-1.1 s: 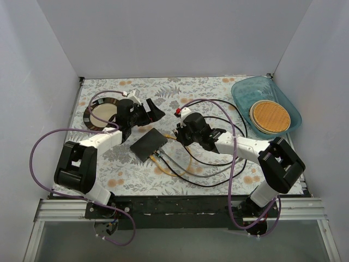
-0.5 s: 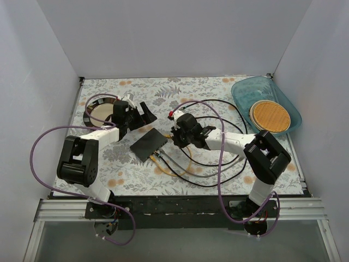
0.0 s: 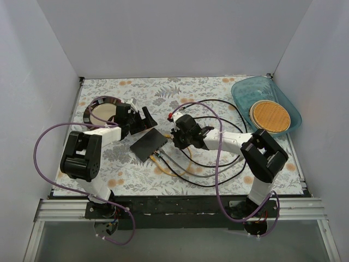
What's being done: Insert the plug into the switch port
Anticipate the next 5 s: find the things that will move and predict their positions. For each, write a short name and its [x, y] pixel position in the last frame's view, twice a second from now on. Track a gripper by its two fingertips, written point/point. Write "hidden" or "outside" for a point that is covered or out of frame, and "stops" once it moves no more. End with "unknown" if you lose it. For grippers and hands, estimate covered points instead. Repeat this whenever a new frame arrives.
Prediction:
robot's right gripper: [176, 145]/[176, 145] [174, 147]/[174, 147] [172, 150]/[172, 150] [170, 149]/[170, 149] [169, 150]/[169, 150] [166, 150]/[166, 150] stops

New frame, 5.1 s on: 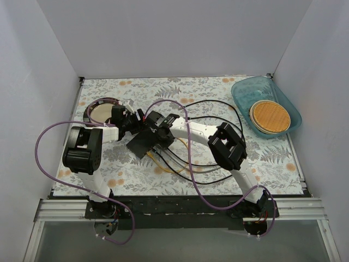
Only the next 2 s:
robot's right gripper: [166, 147]/[166, 147] [167, 144]/[167, 144] [167, 143]/[167, 143] [169, 141]/[169, 141] [166, 140]/[178, 131]

